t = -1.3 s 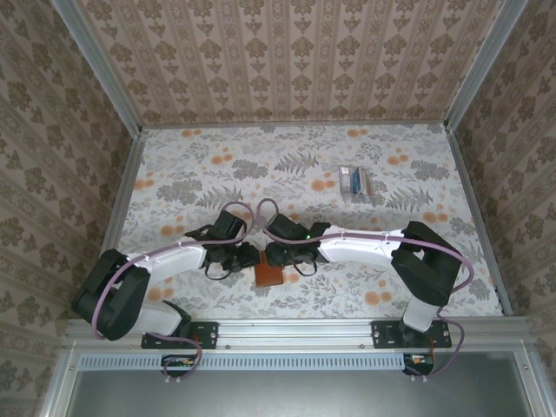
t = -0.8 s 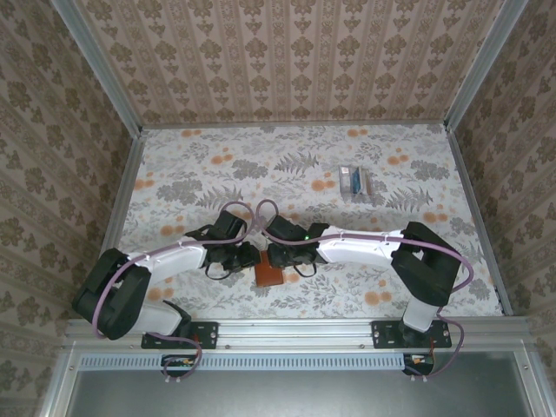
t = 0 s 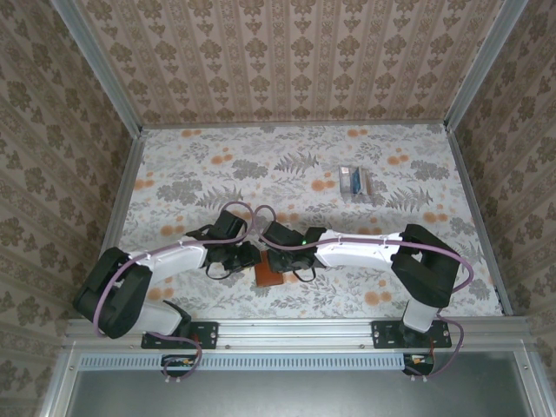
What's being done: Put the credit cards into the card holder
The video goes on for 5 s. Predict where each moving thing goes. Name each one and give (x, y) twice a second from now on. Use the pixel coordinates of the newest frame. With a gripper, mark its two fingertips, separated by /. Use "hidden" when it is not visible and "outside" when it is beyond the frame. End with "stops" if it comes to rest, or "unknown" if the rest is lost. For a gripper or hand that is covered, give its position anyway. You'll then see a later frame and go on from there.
robot's left gripper: (253, 263)/(258, 261) (255, 262)/(260, 260) (255, 262)/(260, 260) (257, 261)/(260, 260) (258, 261)/(260, 260) (258, 261)/(260, 260) (236, 243)/(242, 241) (187, 217)/(220, 216) (161, 219)/(193, 219) (160, 213)/(191, 211) (160, 194)/(191, 191)
robot's right gripper: (275, 262)/(283, 261) (278, 260)/(279, 260) (277, 263)/(278, 263) (275, 264)/(276, 264) (275, 264)/(276, 264) (274, 264)/(275, 264) (281, 236)/(295, 233) (347, 208)/(381, 202) (382, 215)/(416, 215) (375, 203)/(406, 202) (374, 188)/(404, 188)

